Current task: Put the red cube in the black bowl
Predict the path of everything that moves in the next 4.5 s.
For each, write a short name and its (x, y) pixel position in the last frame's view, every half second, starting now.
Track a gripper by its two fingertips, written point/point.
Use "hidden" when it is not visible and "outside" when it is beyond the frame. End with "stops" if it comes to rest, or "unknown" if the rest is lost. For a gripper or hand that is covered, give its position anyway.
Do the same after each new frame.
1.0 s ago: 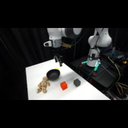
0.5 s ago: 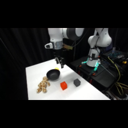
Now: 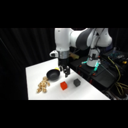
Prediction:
red cube: (64, 86) (64, 86) (64, 86) (63, 84) (62, 79) (60, 74) (56, 70) (54, 69) (55, 74) (55, 76)
robot gripper: (61, 71)/(66, 77) (62, 76)/(66, 82) (62, 82)/(66, 86) (62, 83)/(65, 88) (60, 78)/(63, 82) (58, 73)/(60, 77) (55, 70)/(57, 72) (53, 68)/(54, 70) (53, 70)/(55, 72) (51, 65)/(53, 69)

